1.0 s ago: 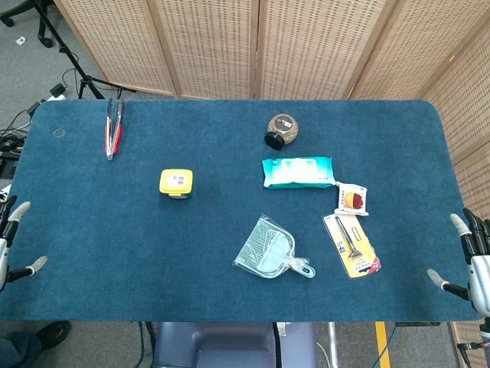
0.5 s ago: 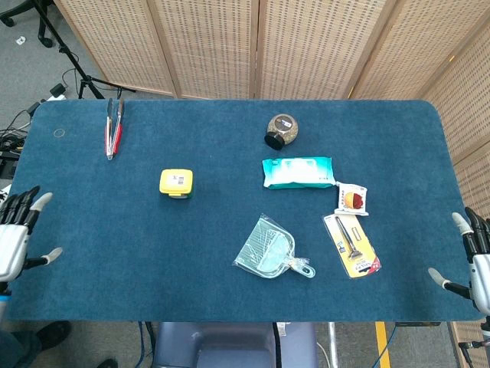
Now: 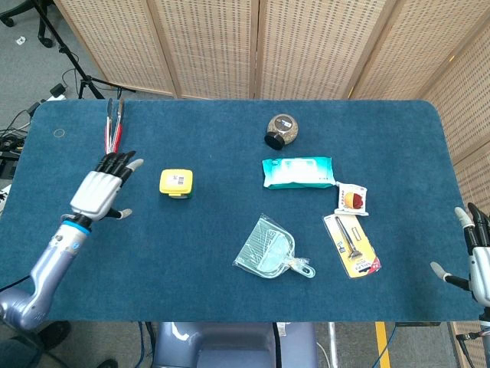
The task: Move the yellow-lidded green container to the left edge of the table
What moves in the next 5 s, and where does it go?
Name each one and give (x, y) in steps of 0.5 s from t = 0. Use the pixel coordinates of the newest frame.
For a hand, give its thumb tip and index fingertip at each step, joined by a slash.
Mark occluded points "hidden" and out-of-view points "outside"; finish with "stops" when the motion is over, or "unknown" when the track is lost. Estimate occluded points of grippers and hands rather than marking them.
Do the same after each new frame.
green container with yellow lid: (176, 184) (176, 184) (176, 184) (157, 188) (120, 202) (89, 222) (76, 222) (76, 222) (76, 223) (77, 224) (84, 246)
left robot hand: (130, 212)/(142, 161) (158, 205)/(171, 159) (171, 199)/(181, 157) (149, 203)/(158, 168) (111, 218)/(120, 184) (82, 238)/(89, 204) (76, 242)/(79, 194) (66, 245)/(64, 195) (78, 245)/(77, 201) (80, 240)/(81, 207) (83, 257)/(92, 227)

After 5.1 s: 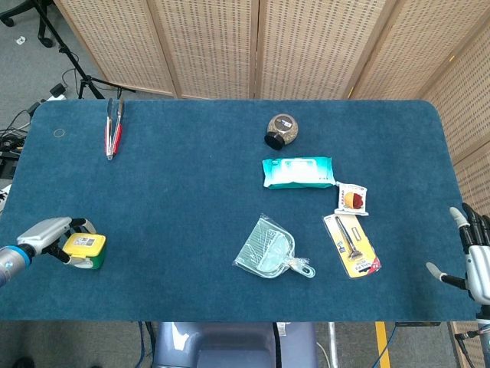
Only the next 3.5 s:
green container with yellow lid: (85, 251) (87, 238) (87, 238) (87, 238) (86, 234) (78, 246) (75, 254) (80, 245)
left robot hand: (83, 261)/(94, 232) (82, 235)/(92, 193) (74, 259)/(83, 209) (80, 257)/(81, 211) (83, 250)/(86, 217) (72, 261)/(82, 227) (69, 265)/(83, 234) (72, 245)/(84, 207)

